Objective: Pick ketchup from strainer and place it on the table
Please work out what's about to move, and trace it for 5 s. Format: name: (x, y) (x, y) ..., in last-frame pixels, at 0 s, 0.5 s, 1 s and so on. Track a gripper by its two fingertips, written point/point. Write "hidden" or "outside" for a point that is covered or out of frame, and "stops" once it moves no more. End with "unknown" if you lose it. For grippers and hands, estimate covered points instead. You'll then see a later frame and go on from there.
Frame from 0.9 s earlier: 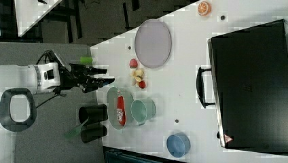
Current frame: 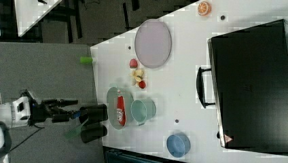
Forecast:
red ketchup bottle: (121, 109) (121, 109) (121, 109) (121, 109) (121, 109) (120, 109) (118, 108) (98, 107) (86, 95) (89, 72) (118, 68)
black robot gripper: (78, 102)/(81, 113) (87, 112)/(86, 116) (99, 116)/(97, 117) (113, 114)/(111, 116) (122, 114)/(120, 115) (125, 114)/(124, 115) (125, 113)/(124, 114) (104, 113)/(103, 115) (92, 103)/(92, 105) (96, 83)/(96, 84) (124, 79)/(125, 80)

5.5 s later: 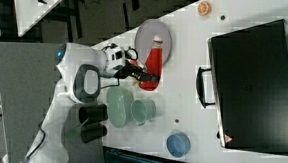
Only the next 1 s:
red ketchup bottle: (153, 66) (160, 72) (167, 78)
black robot gripper: (157, 78)/(159, 79) (165, 84)/(167, 85) (172, 88)/(174, 90)

